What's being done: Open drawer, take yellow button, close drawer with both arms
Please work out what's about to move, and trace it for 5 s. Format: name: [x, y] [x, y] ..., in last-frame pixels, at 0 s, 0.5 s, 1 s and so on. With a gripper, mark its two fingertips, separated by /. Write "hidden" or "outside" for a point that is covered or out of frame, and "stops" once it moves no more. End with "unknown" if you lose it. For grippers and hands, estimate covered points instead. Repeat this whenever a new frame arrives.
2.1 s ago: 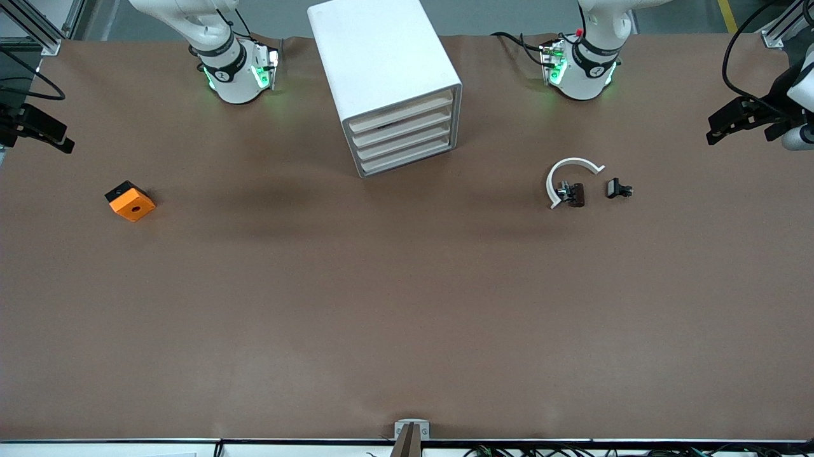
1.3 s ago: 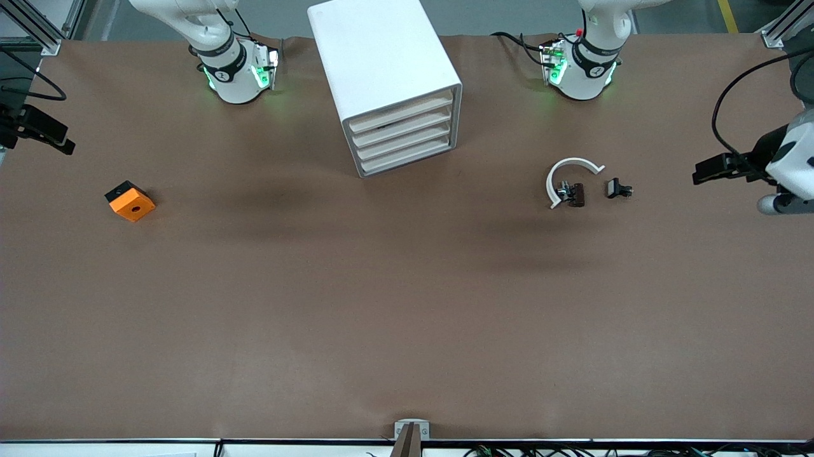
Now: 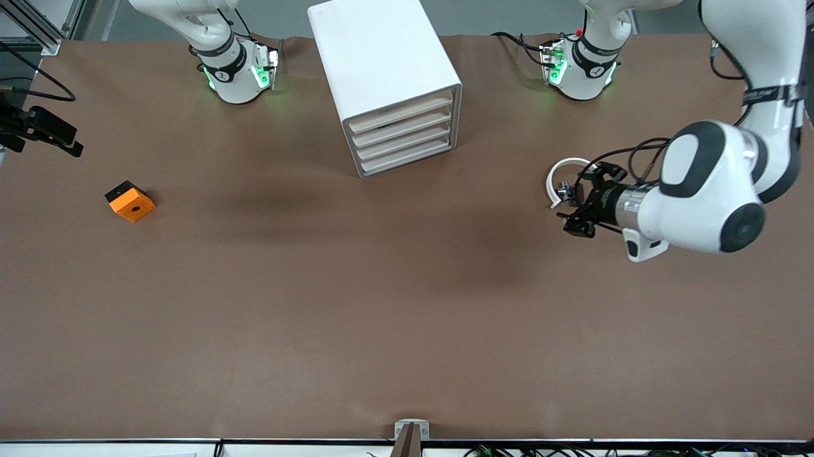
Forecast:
white cabinet drawer: [388, 70] [388, 70] [388, 70] [388, 70] [388, 70] [388, 70] [388, 70] [396, 89] [408, 121] [410, 132] [410, 132]
robot's left gripper: [559, 214]/[578, 177] [526, 214]/[528, 177] [479, 197]/[476, 164] [441, 169]/[436, 148] [422, 141]/[418, 123] [415, 124]/[412, 110] [408, 114]/[407, 109] [416, 128]/[415, 124] [438, 166]/[437, 162] [469, 202]/[464, 179] [531, 244]/[525, 210]
robot's right gripper: [26, 148]/[80, 152] [55, 161]/[109, 162] [56, 162]/[110, 162] [63, 161]/[114, 160] [63, 161]/[114, 160] [69, 165]/[120, 163] [78, 169]/[128, 166] [120, 164]/[169, 168] [220, 136]/[261, 156] [324, 124]/[353, 155] [375, 143]/[391, 178]

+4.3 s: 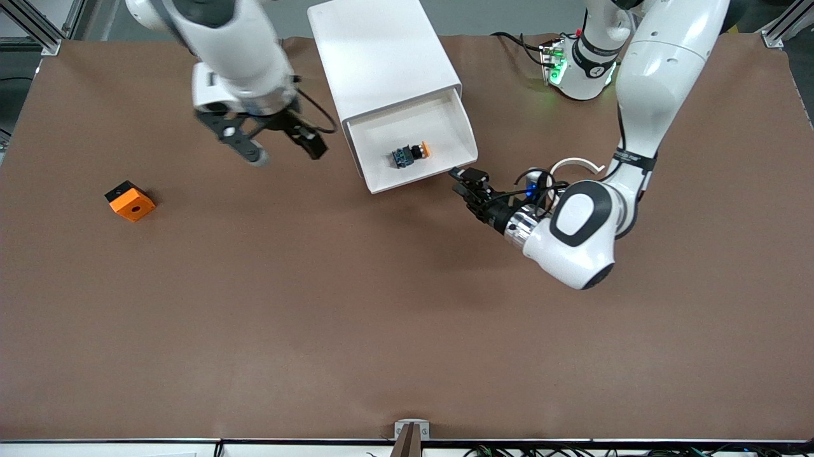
white cabinet drawer: [410, 132] [410, 132] [410, 132] [410, 132] [410, 132] [410, 132] [410, 132] [410, 132] [410, 132] [407, 125] [401, 110]
yellow button with dark body: [410, 155] [410, 155] [410, 155] [410, 155] [410, 155] [410, 155] [407, 155] [405, 155] [319, 156] [225, 176] [143, 218]
robot's left gripper: [453, 183]/[450, 171] [499, 226]/[493, 196] [559, 256]/[555, 217] [613, 255]/[619, 208] [642, 217]/[669, 179] [637, 192]/[676, 170] [585, 193]/[624, 178] [535, 204]/[573, 191] [483, 214]/[517, 198] [444, 203]/[477, 188] [414, 169]/[447, 154]
robot's right gripper: [279, 126]/[314, 154] [355, 135]/[376, 169] [388, 151]/[402, 186] [396, 145]/[411, 178] [395, 137]/[411, 170] [395, 140]/[409, 169] [399, 148]/[406, 163] [396, 150]/[403, 165] [323, 145]/[337, 159] [194, 177]/[213, 183] [132, 224]/[149, 225]

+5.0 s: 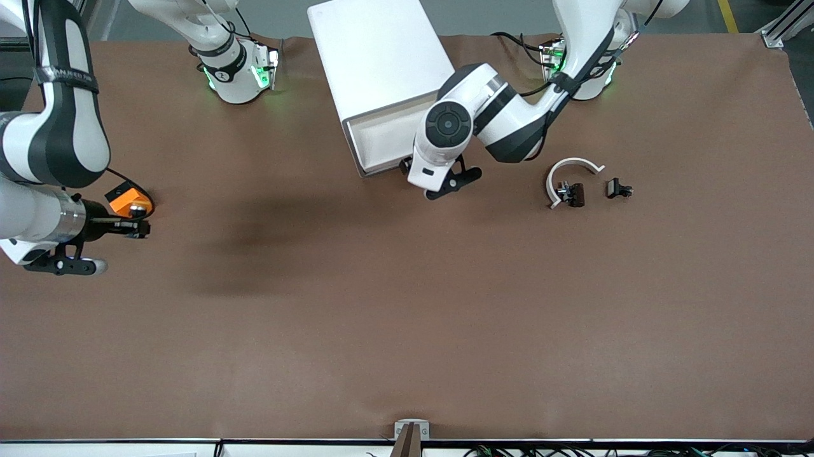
white cabinet drawer: [401, 109] [392, 83] [388, 70] stops
yellow button with dark body: [137, 221] [140, 241] [146, 258] [154, 268] stops
robot's left gripper: [413, 167]/[446, 151] [395, 139]/[427, 123] [393, 134]/[423, 116] [415, 171]/[443, 147] [503, 237]/[527, 205] [584, 252]/[609, 217] [666, 233]/[701, 201] [707, 196]/[757, 174] [706, 151]/[761, 140] [680, 137]/[734, 131] [673, 141]/[726, 139]
robot's right gripper: [129, 226]/[147, 228] [125, 250]/[142, 251] [137, 268]/[153, 268] [142, 278]/[158, 278] [142, 279]/[161, 279] [131, 276]/[166, 275] [126, 255]/[164, 255] [98, 219]/[141, 221] [76, 204]/[122, 206] [38, 184]/[89, 186] [35, 182]/[86, 185]

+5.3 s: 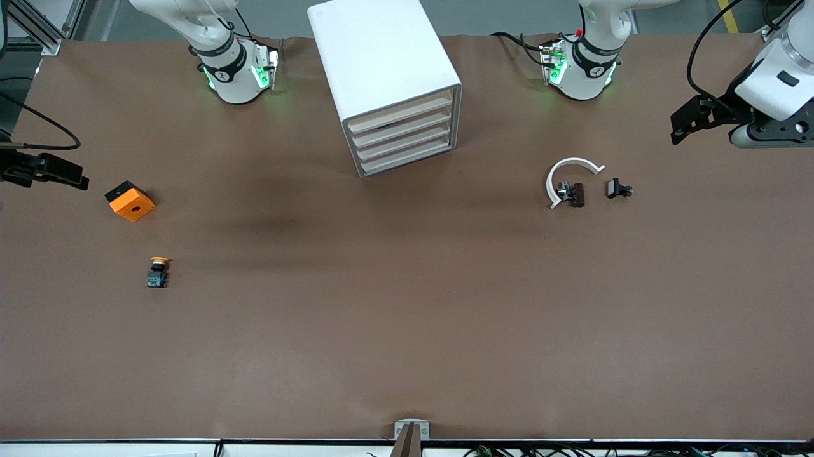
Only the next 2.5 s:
robot's left gripper: [675, 141]/[728, 139] [692, 141]/[745, 138] [689, 140]/[742, 139] [699, 145]/[752, 142] [698, 152]/[751, 150] [695, 155]/[747, 153]
robot's right gripper: [32, 182]/[84, 185] [27, 188]/[80, 190] [28, 188]/[81, 190] [21, 184]/[75, 187] [20, 183]/[74, 185] [24, 155]/[77, 155]

